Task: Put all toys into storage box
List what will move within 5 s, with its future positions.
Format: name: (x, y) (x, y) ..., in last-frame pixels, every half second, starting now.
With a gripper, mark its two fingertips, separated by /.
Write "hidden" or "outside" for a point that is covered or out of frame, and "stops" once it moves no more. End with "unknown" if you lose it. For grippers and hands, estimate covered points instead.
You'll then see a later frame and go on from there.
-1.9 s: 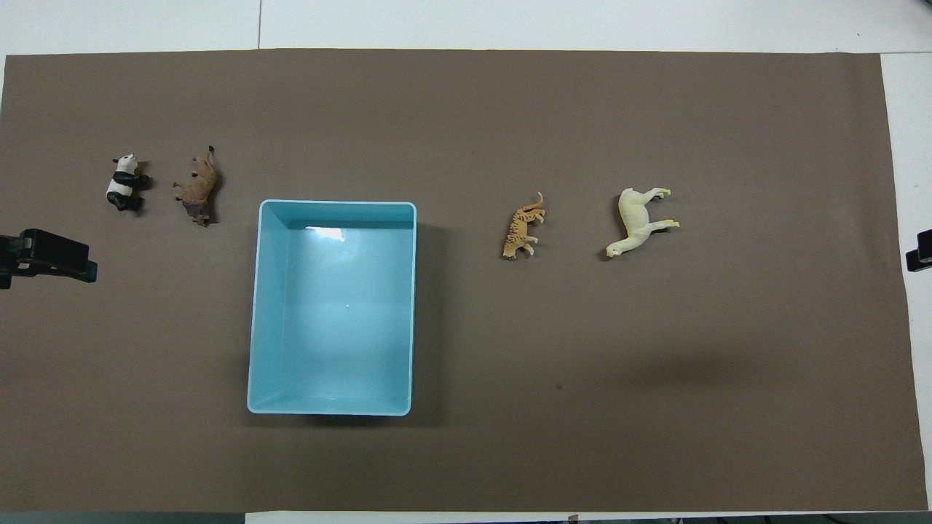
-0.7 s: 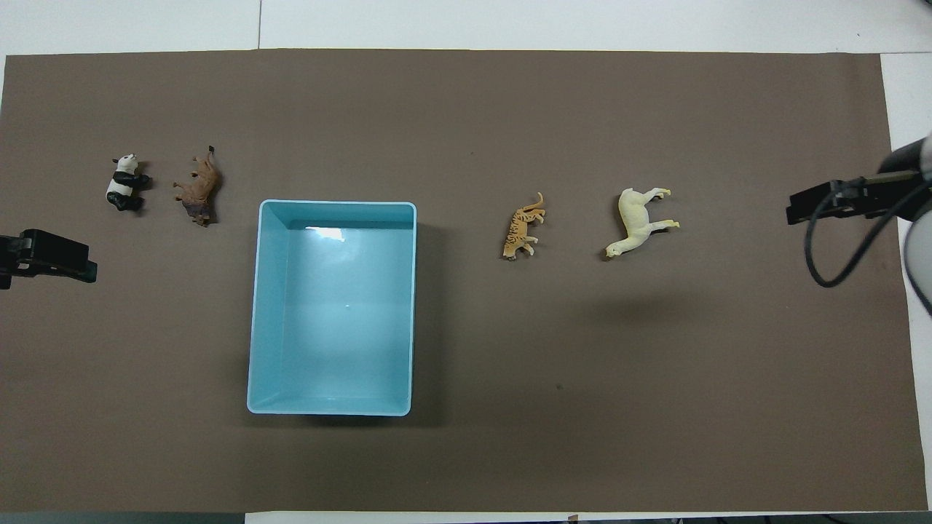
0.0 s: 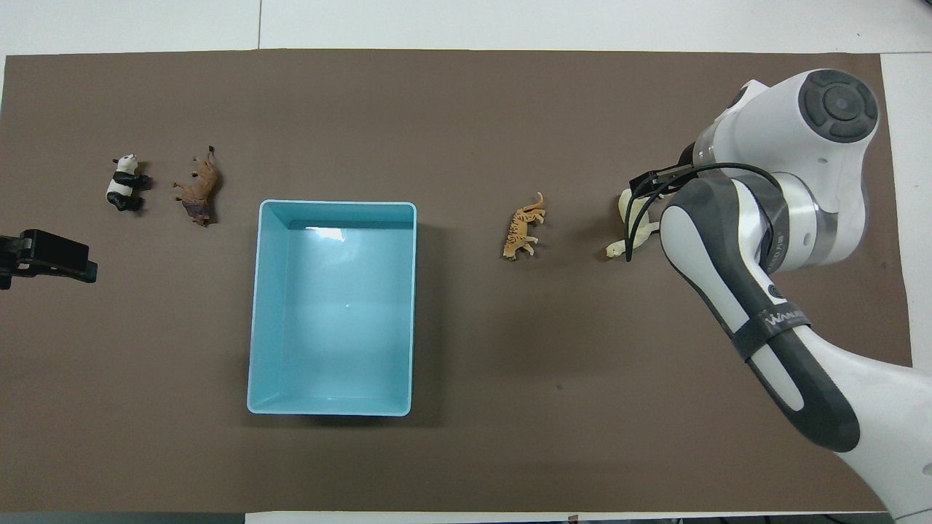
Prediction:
brown toy lion: (200, 189) (200, 189) (200, 189) (200, 189) (200, 189) (200, 189) (201, 189) (197, 183) (172, 171) (271, 240) (330, 285)
cream toy llama: (638, 220) (638, 220) (638, 220) (638, 220) (639, 219) (656, 218) (753, 200) (822, 216) (842, 217) stops
robot's left gripper: (85, 272)/(5, 279) (85, 278)/(4, 285) (97, 235)/(21, 243) (157, 187)/(97, 193) (191, 183)/(138, 190) (214, 192)/(164, 199) (216, 204)/(176, 210) (203, 198)/(180, 201) (180, 188)/(155, 194) (293, 253)/(266, 261) (334, 290)/(300, 301)
robot's right gripper: (693, 180)/(639, 191) (685, 194)/(634, 204) (669, 203)/(620, 214) (666, 207)/(618, 219) (651, 211)/(626, 217) (652, 215)/(630, 220) (760, 193)/(729, 198) (832, 209)/(796, 216) (845, 208)/(807, 215) (860, 209)/(821, 216) (854, 210)/(815, 216)

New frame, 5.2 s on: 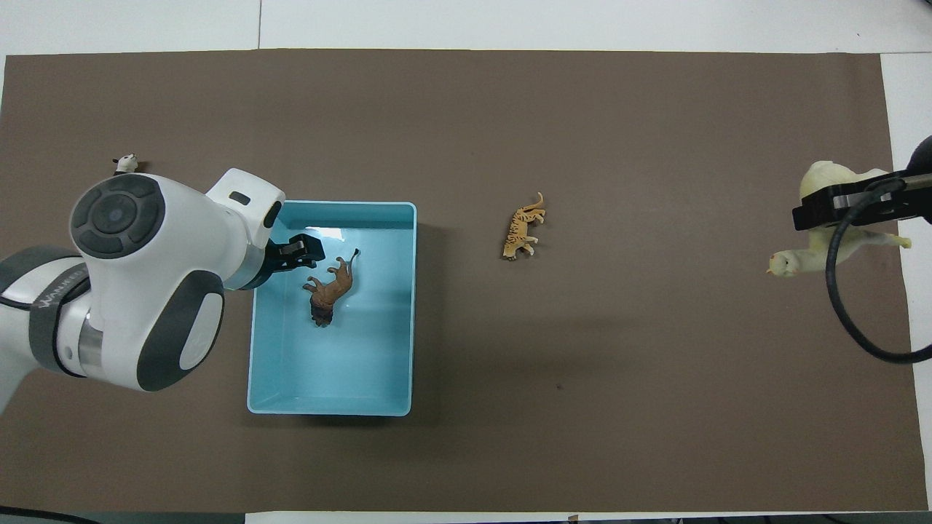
toy panda: (127, 183) (127, 183) (127, 183) (127, 183) (127, 183) (127, 184) (128, 186) (148, 183) (232, 246) (316, 308) (308, 323)
brown toy lion: (331, 291) (331, 291) (331, 291) (331, 302) (332, 311) stops
cream toy llama: (833, 220) (622, 226) (403, 243) (332, 247) (331, 250) (335, 258) stops
orange toy tiger: (523, 229) hidden (523, 229) (523, 229) hidden hidden (523, 229) (523, 229) (523, 229) (523, 229) (498, 219)
robot's left gripper: (307, 259)/(251, 278) (170, 218)/(110, 224) (126, 180)/(68, 181) (141, 164)/(87, 164) (140, 165)/(87, 166) (140, 174)/(101, 176) (144, 176)/(114, 180) (173, 181)/(139, 191) (290, 257)/(256, 270) (327, 291)/(292, 307) (316, 260)/(262, 284)
robot's right gripper: (838, 213)/(799, 218) (635, 218)/(599, 218) (392, 238)/(363, 234) (342, 252)/(310, 245) (407, 250)/(346, 228) (546, 211)/(489, 187) (566, 217)/(516, 195) (565, 226)/(515, 216) (549, 226)/(499, 218) (545, 233)/(510, 225) (533, 231)/(515, 227)

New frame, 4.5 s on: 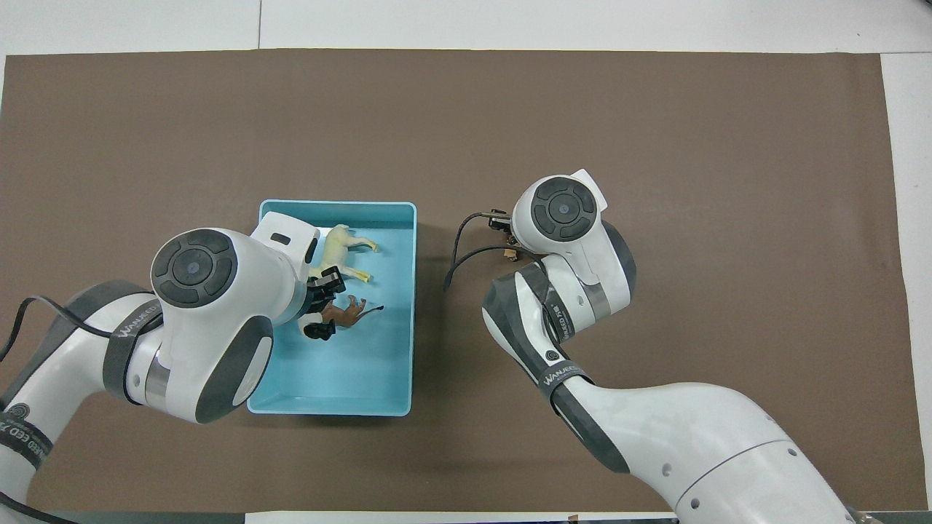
toy panda: (316, 309) (308, 323) (300, 338) stops
orange toy tiger: (523, 229) (498, 219) (474, 210) (317, 221) hidden (312, 266) stops
robot's left gripper: (327, 291)/(292, 307) (316, 259)/(262, 284) (154, 233)/(88, 250) (105, 254)/(38, 262) (107, 262)/(35, 266) (134, 262)/(64, 262) (136, 253)/(66, 254) (123, 251)/(51, 253) stops
robot's right gripper: (545, 233)/(510, 226) (533, 231)/(515, 227) (501, 205)/(479, 198) (339, 213)/(317, 205) (323, 238)/(283, 217) (396, 187)/(334, 142) (658, 107)/(596, 89) (843, 142)/(776, 139) outside outside outside

